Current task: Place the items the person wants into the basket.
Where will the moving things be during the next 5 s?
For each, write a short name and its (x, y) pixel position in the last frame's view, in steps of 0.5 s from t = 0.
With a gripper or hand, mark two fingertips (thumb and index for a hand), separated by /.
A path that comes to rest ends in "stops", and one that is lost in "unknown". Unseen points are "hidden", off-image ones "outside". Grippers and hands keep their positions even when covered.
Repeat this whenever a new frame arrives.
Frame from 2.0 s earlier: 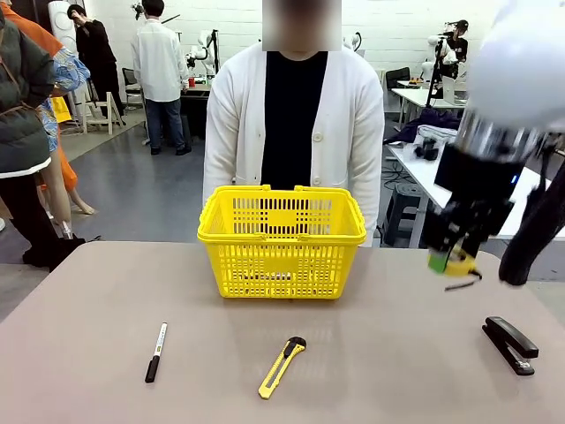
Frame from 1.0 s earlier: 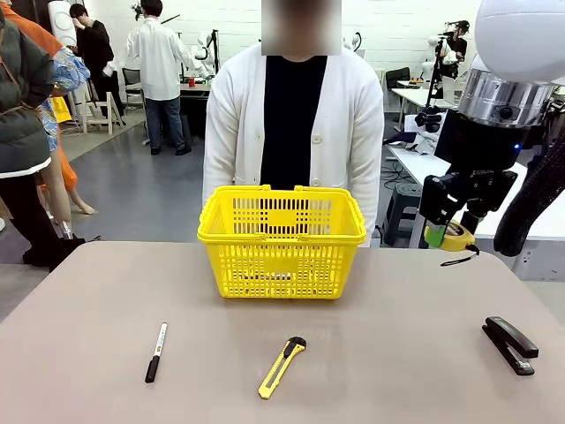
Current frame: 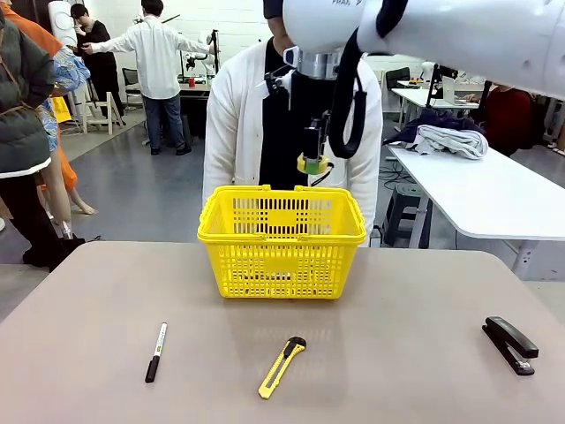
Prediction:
yellow tape measure: (313, 164) (309, 175) (305, 186) (301, 198) (299, 214) (297, 230) (295, 246) (293, 259) (292, 270) stops
robot's right gripper: (321, 159)/(314, 171) (311, 172)/(307, 183) (311, 173)/(307, 184) (305, 195)/(304, 208) (304, 221)/(305, 233) (297, 229)/(297, 241) (296, 229)/(297, 244) (295, 223)/(296, 239) (295, 219)/(296, 235) (328, 186)/(321, 200) (416, 229)/(398, 245)

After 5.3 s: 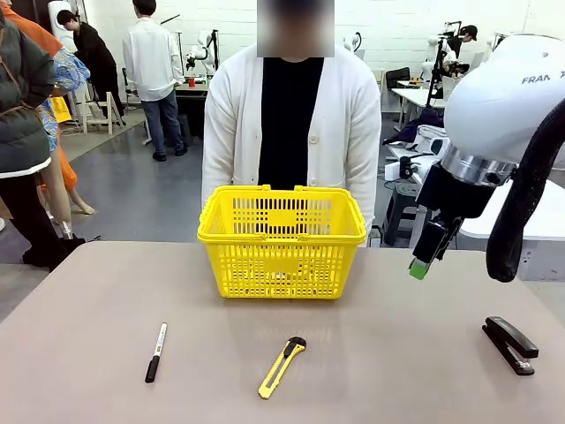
robot's right gripper: (435, 257)/(416, 275) (435, 258)/(415, 277) (435, 257)/(415, 276) (464, 229)/(456, 250) (546, 188)/outside outside outside stops

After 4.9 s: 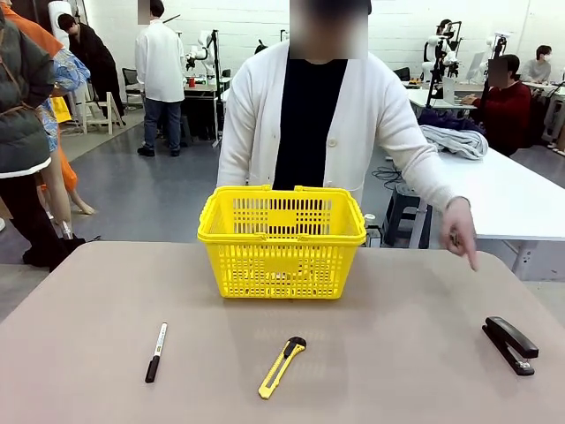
human hand: (447, 247)/(476, 269) (456, 275)/(495, 307) (457, 277)/(498, 311) (454, 275)/(494, 308) (452, 275)/(491, 308) (451, 277)/(489, 309) (428, 261)/(442, 280) (378, 230)/(372, 237) outside outside outside
robot's right gripper: outside outside outside outside (554, 258)/(528, 258) (553, 284)/(523, 290) (553, 283)/(524, 289) (535, 300)/(505, 307) (530, 316)/(498, 327) (528, 329)/(496, 341) (519, 342)/(509, 345)

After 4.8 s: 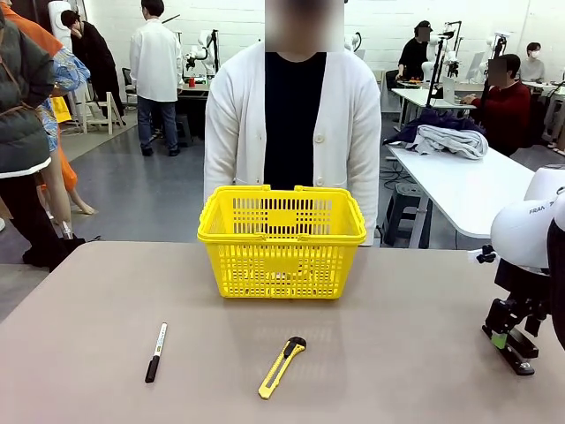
black stapler: (510, 345) (512, 344) (516, 335) (531, 295) (536, 244) (509, 216) (483, 189) (377, 151) (316, 177) (305, 208) (305, 208)
robot's right gripper: (520, 341)/(505, 347) (516, 344)/(512, 345) (519, 341)/(510, 344) (536, 305)/(525, 310) (554, 241)/(543, 246) (554, 232)/(543, 236) (542, 219)/(533, 225) (380, 148)/(380, 155) (317, 175)/(318, 181) (308, 204)/(309, 209) (307, 206)/(308, 212)

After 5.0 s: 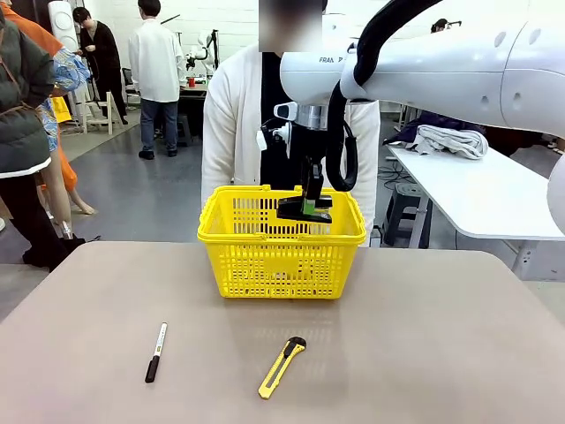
black stapler: (305, 208) (302, 211) (294, 232) (291, 243) (288, 253) stops
robot's right gripper: (307, 206)/(308, 212) (304, 209)/(305, 215) (296, 228)/(297, 234) (293, 241)/(295, 247) (290, 238)/(294, 247) (289, 231)/(295, 246) (298, 222)/(302, 234) (331, 204)/(325, 216) (400, 259)/(389, 279) (420, 273)/(408, 296) (419, 274)/(407, 298)

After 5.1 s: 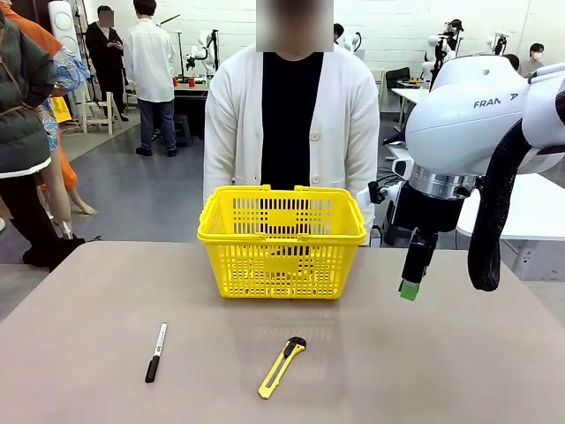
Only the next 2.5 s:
robot's right gripper: (419, 274)/(407, 298) (488, 218)/(491, 247) outside outside outside outside

